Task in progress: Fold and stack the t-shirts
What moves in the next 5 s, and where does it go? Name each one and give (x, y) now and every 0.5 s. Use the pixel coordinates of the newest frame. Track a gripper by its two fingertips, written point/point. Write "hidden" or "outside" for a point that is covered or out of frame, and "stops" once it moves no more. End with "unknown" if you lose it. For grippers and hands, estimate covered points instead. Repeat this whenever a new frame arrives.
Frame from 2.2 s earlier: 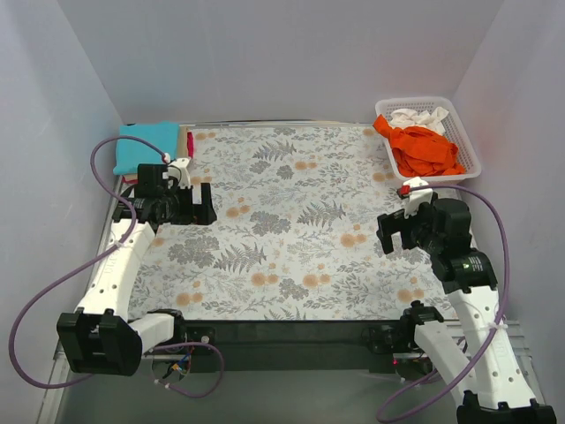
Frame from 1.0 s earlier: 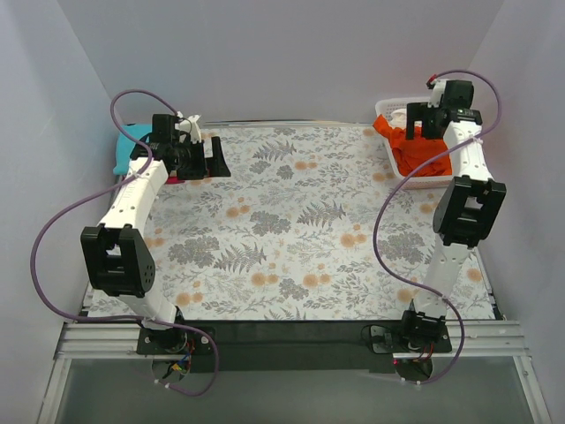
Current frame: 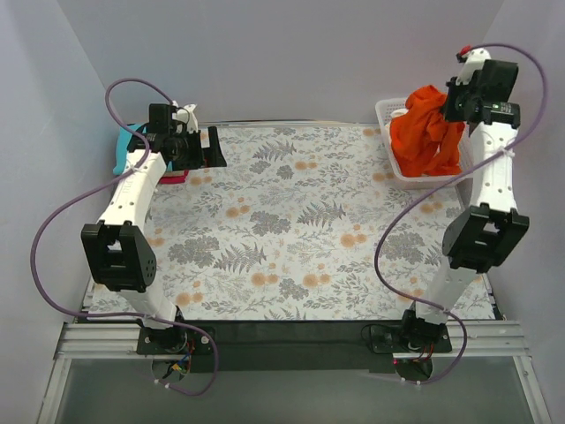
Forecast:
orange t-shirt: (426, 133) (397, 89) (286, 193) (278, 235) (278, 235) (278, 235) (289, 225) (285, 187) (281, 150) (278, 125) (282, 136)
robot's left gripper: (198, 168)/(226, 164) (190, 157)/(218, 150) (179, 157)/(208, 152) (205, 200)/(229, 205) (228, 224)/(244, 228) (237, 223)/(246, 225) (246, 210)/(247, 210) (213, 78)/(215, 79) (201, 88)/(204, 90) (172, 64)/(176, 66) (195, 74)/(198, 75)
robot's right gripper: (441, 110)/(444, 109) (422, 50)/(424, 49) (298, 166)/(300, 164) (310, 210)/(327, 192) (319, 219)/(335, 208) (320, 213)/(326, 208) (342, 188)/(343, 187) (380, 67)/(382, 66) (389, 100)/(391, 98) (424, 55)/(427, 53) (393, 73)/(395, 72)

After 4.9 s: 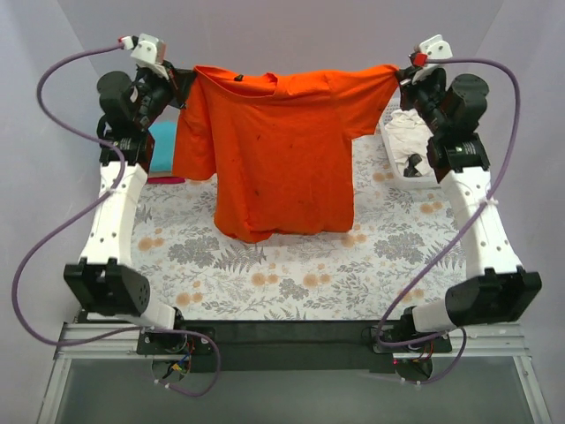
orange t-shirt: (280, 148) (292, 88) (290, 105) (284, 190) (281, 210) (281, 211) (274, 213) (272, 213) stops
robot's left gripper: (192, 71)/(194, 72) (185, 15)/(188, 15) (203, 93)/(205, 94) (222, 215)/(226, 225) (212, 230)/(220, 239) (191, 234)/(197, 235) (167, 239)/(172, 239) (163, 220)/(173, 220) (172, 221)/(181, 222) stops
robot's right gripper: (397, 70)/(400, 69) (407, 5)/(411, 4) (391, 88)/(394, 86) (354, 215)/(359, 203) (357, 231)/(360, 215) (332, 198)/(334, 195) (339, 224)/(340, 222) (338, 228)/(339, 223) (344, 273)/(345, 269) (341, 284)/(341, 282) (307, 274)/(306, 271)

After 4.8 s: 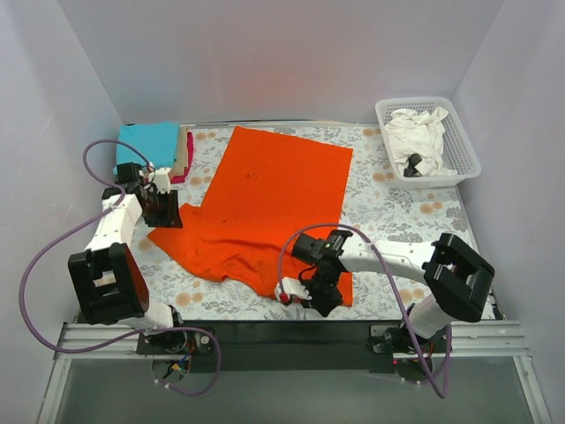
orange t-shirt: (272, 215) (271, 219) (270, 224) (281, 250) (284, 256) (282, 253) (281, 251) stops
robot's left gripper: (173, 226)/(182, 226) (179, 234)/(187, 234) (181, 246)/(189, 245) (211, 195)/(219, 196) (209, 216)/(218, 219) (196, 234)/(205, 235) (198, 177)/(211, 180) (214, 164)/(228, 167) (212, 163)/(226, 166) (212, 165)/(227, 168) (219, 168)/(232, 171)
robot's right gripper: (324, 316)/(323, 314) (307, 203)/(308, 199) (321, 209)/(322, 207) (313, 284)/(313, 281) (336, 235)/(337, 233) (339, 239)/(340, 237) (348, 199)/(355, 188) (367, 190)/(376, 182) (373, 192)/(382, 185) (375, 194)/(376, 192) (375, 193)/(376, 192)

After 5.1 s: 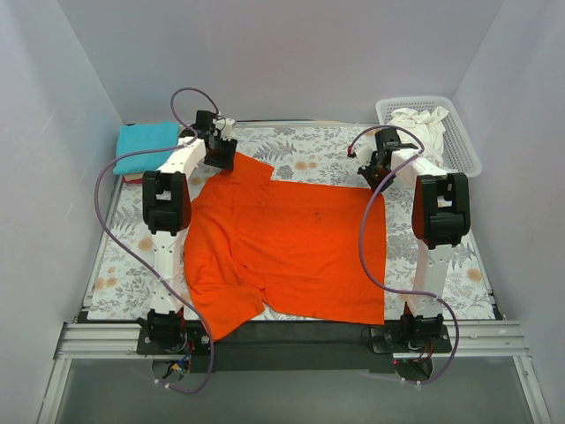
orange t-shirt: (279, 248) (279, 248) (282, 230) (282, 236) (282, 242) (282, 247) stops
robot's left gripper: (223, 168)/(234, 170) (228, 167)/(229, 168) (219, 151)/(221, 152) (211, 155)/(213, 156) (210, 190)/(212, 191) (209, 210)/(211, 211) (206, 199)/(216, 201) (214, 200)/(222, 202) (217, 202)/(223, 204) (224, 189)/(232, 192) (228, 199)/(236, 201)
robot's right gripper: (375, 194)/(376, 192) (374, 191)/(375, 190) (373, 161)/(374, 160) (376, 170)/(377, 169) (375, 196)/(376, 195) (375, 195)/(376, 194) (374, 207)/(381, 196) (370, 196)/(377, 188) stops

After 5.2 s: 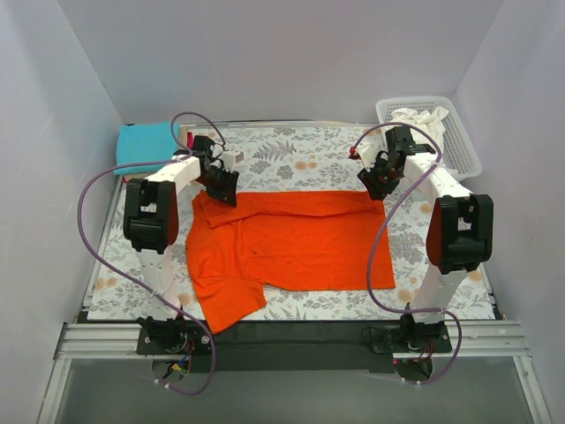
orange t-shirt: (282, 248) (282, 248) (282, 248) (282, 248) (282, 249) (282, 250) (281, 247) (275, 241) stops
robot's left gripper: (231, 204)/(237, 206) (230, 208)/(236, 210) (230, 205)/(236, 208) (232, 207)/(234, 208) (235, 244)/(238, 247) (230, 223)/(237, 228) (209, 207)/(216, 208) (198, 191)/(206, 191) (198, 191)/(206, 191) (198, 191)/(206, 191) (197, 185)/(208, 186)
robot's right gripper: (372, 198)/(378, 190) (372, 199)/(378, 190) (371, 199)/(378, 190) (372, 199)/(378, 191) (371, 200)/(378, 192) (372, 199)/(378, 192) (366, 200)/(369, 197) (369, 200)/(375, 192) (363, 199)/(369, 192) (367, 216)/(371, 209) (365, 195)/(370, 189)

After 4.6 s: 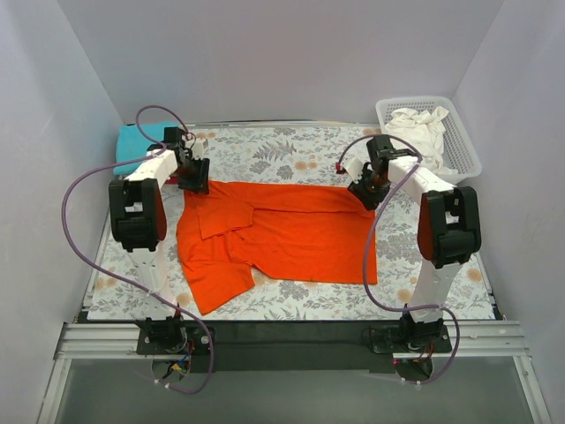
orange t-shirt: (272, 238) (272, 238) (276, 217) (275, 214) (275, 214) (275, 214) (276, 213) (278, 211) (279, 208) (278, 203) (278, 198)
robot's left gripper: (198, 192)/(208, 192) (203, 200)/(213, 201) (210, 190)/(219, 191) (209, 186)/(222, 189) (201, 218)/(211, 223) (198, 223)/(209, 229) (193, 244)/(201, 251) (192, 252)/(193, 254) (194, 214)/(195, 215) (198, 198)/(199, 199) (199, 190)/(201, 191)
robot's right gripper: (367, 209)/(373, 201) (364, 205)/(368, 200) (369, 189)/(374, 184) (361, 192)/(375, 172) (366, 260)/(370, 246) (370, 261)/(372, 252) (372, 255)/(373, 253) (377, 252)/(377, 250) (380, 227)/(381, 225) (375, 213)/(376, 211) (372, 203)/(373, 201)

